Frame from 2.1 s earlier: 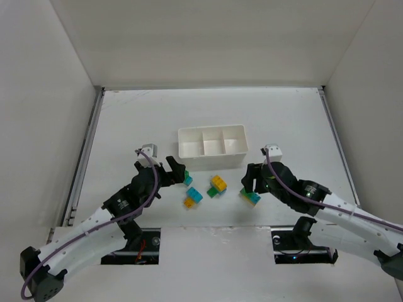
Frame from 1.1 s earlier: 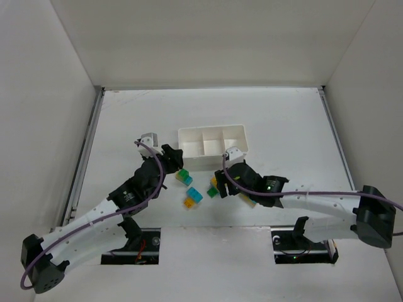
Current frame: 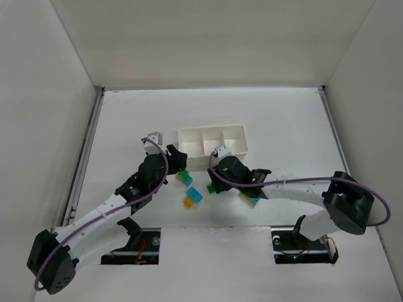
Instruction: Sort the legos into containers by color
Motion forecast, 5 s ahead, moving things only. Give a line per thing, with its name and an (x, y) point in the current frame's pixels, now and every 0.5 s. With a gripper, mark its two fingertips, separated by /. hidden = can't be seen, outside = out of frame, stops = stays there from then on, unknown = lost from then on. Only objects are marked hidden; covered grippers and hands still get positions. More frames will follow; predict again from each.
green square lego brick: (212, 189) (212, 185) (213, 174) (212, 163) (203, 154) (195, 145) hidden hidden hidden hidden hidden
yellow rounded lego brick: hidden hidden hidden (226, 155) (228, 152) (231, 150) (228, 149) (219, 149) (212, 149) (205, 148) (204, 147)
long teal lego brick: hidden hidden hidden (221, 160) (223, 157) (224, 155) (221, 154) (212, 154) (205, 155) (200, 155) (199, 153)
robot's left gripper: (174, 156)/(185, 154) (174, 155)/(186, 153) (183, 157)/(192, 156) (201, 164)/(210, 164) (209, 161)/(213, 161) (197, 148)/(199, 147) (182, 143)/(193, 139) (194, 144)/(203, 141) (197, 147)/(203, 144) (197, 146)/(200, 143) (194, 144)/(197, 141)
robot's right gripper: (213, 183)/(224, 177) (215, 185)/(221, 181) (221, 166)/(228, 164) (219, 162)/(225, 160) (215, 159)/(222, 157) (223, 152)/(229, 150) (222, 157)/(228, 156) (213, 157)/(219, 156) (201, 154)/(205, 154) (196, 151)/(199, 152) (195, 150)/(196, 152)

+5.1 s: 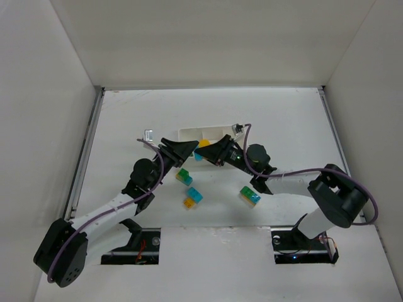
yellow rounded lego brick: (204, 147) (208, 147) (207, 148) (206, 149) (205, 149) (206, 152) (216, 147) (233, 138) (236, 143) (236, 148) (236, 148)
long teal lego brick: (198, 153) (201, 150) (200, 152) (198, 151) (197, 150) (198, 153) (197, 155) (198, 154) (208, 149) stops
robot's left gripper: (194, 144)/(197, 141) (194, 148)/(198, 144) (197, 147)/(201, 144) (197, 145)/(200, 143) (195, 145)/(197, 142) (196, 148)/(198, 145) (192, 151)/(193, 148) (196, 150)/(198, 147) (205, 141)/(209, 139) (210, 138)/(216, 136) (209, 137)/(218, 136)
robot's right gripper: (195, 150)/(197, 152) (200, 149)/(201, 151) (198, 151)/(199, 153) (197, 150)/(198, 152) (200, 150)/(201, 154) (205, 148)/(206, 151) (216, 142)/(217, 144) (233, 132)/(239, 133) (234, 136)/(245, 138) (243, 135)/(250, 136) (243, 134)/(252, 136)

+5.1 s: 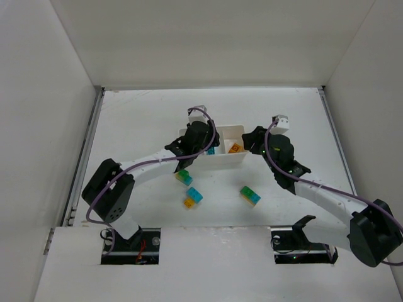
green square lego brick: (246, 192) (246, 192) (246, 192) hidden hidden hidden hidden hidden (235, 167) (230, 149) (227, 144)
teal square lego brick: (254, 198) (254, 198) (254, 198) (254, 198) (254, 198) (254, 198) (253, 199) (246, 197) (237, 179) (229, 161) (224, 157)
long flat yellow lego: (248, 199) (248, 199) (248, 199) (248, 199) (248, 199) (248, 199) (248, 200) (242, 195) (231, 175) (223, 156) (219, 151)
robot's left gripper: (208, 136)/(218, 135) (205, 146)/(209, 146) (200, 152)/(206, 152) (194, 152)/(200, 152) (195, 154)/(200, 154) (195, 154)/(200, 153) (195, 153)/(200, 153) (194, 153)/(200, 153) (198, 155)/(204, 155) (210, 157)/(216, 155) (216, 154)/(220, 152)
robot's right gripper: (243, 134)/(252, 136) (240, 161)/(251, 161) (240, 190)/(257, 186) (241, 196)/(256, 191) (242, 192)/(258, 188) (244, 194)/(258, 190) (243, 195)/(255, 192) (242, 194)/(250, 192) (233, 171)/(240, 171) (226, 152)/(229, 154) (223, 149)/(224, 151)

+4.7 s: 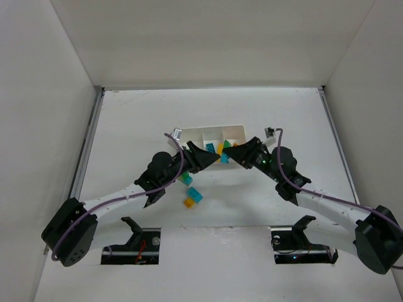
green square lego brick: (227, 145) (226, 143) (227, 142) (237, 140) (237, 144) (219, 144) (202, 144) (197, 144) (195, 145) (193, 141) (188, 140)
teal square lego brick: (225, 158) (223, 156) (224, 155) (221, 153) (217, 151) (191, 149) (167, 149) (153, 156) (149, 158) (153, 157) (165, 156)
long flat yellow lego: (219, 152) (219, 150) (219, 150) (217, 147) (212, 145) (186, 144) (161, 144) (147, 152) (142, 155) (146, 153) (159, 152)
robot's left gripper: (213, 157)/(219, 155) (218, 152)/(221, 150) (218, 151)/(220, 150) (215, 149)/(217, 147) (210, 147)/(213, 145) (184, 141)/(187, 139) (157, 147)/(161, 144) (144, 156)/(149, 151) (139, 159)/(144, 154) (143, 157)/(148, 153) (157, 153)/(161, 149)
robot's right gripper: (224, 149)/(226, 152) (223, 147)/(223, 150) (224, 146)/(224, 148) (233, 144)/(233, 147) (234, 148)/(235, 151) (211, 141)/(216, 142) (199, 148)/(204, 149) (195, 149)/(201, 148) (193, 151)/(199, 150) (192, 147)/(198, 145) (188, 146)/(196, 144)

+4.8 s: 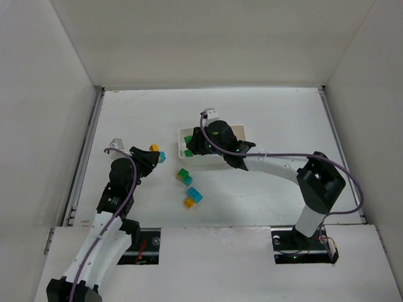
green square lego brick: (188, 140) hidden hidden hidden hidden hidden (198, 153) (198, 153) hidden hidden hidden
teal square lego brick: (161, 157) (171, 154) (189, 150) (195, 150) (196, 151) (205, 141) (205, 144) (208, 148) (210, 148) hidden hidden
long flat yellow lego: (155, 153) (166, 150) (183, 145) (189, 146) (191, 147) (185, 145) (185, 142) (189, 142) (201, 143) (215, 141) (230, 137)
robot's left gripper: (152, 156)/(157, 152) (164, 152)/(167, 148) (182, 147)/(184, 144) (190, 148)/(192, 145) (190, 149)/(191, 146) (177, 143)/(178, 140) (184, 144)/(187, 141) (189, 144)/(193, 142) (201, 145)/(207, 144) (208, 144)/(214, 143) (225, 140)/(232, 139)
robot's right gripper: (188, 145)/(194, 144) (190, 145)/(202, 142) (192, 151)/(199, 151) (192, 151)/(194, 151) (194, 152)/(195, 153) (202, 148)/(204, 149) (203, 136)/(213, 136) (212, 138)/(220, 138) (234, 137)/(238, 137) (241, 139)/(245, 140) (253, 136)/(257, 137)

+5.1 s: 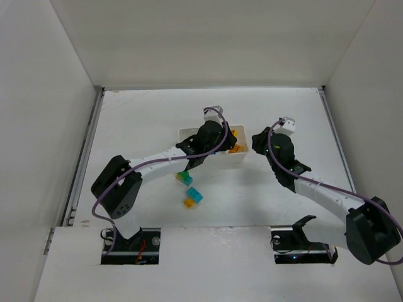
teal square lego brick: hidden hidden hidden hidden (208, 150) hidden (204, 153) (194, 154) (188, 155) hidden hidden
long flat yellow lego: (234, 137) (234, 147) (233, 147) hidden hidden hidden hidden hidden hidden hidden hidden
robot's left gripper: (229, 140)/(235, 139) (230, 139)/(239, 139) (221, 136)/(231, 136) (161, 140)/(168, 137) (145, 162)/(152, 158) (141, 166)/(147, 160) (141, 166)/(147, 160) (141, 166)/(147, 160) stops
robot's right gripper: (254, 136)/(257, 137) (253, 136)/(258, 137) (252, 136)/(257, 137) (221, 142)/(225, 142) (205, 144)/(209, 144) (195, 143)/(200, 142) (193, 145)/(198, 144) (193, 146)/(197, 144) (183, 149)/(191, 146) (182, 156)/(194, 151) (186, 159)/(191, 157)

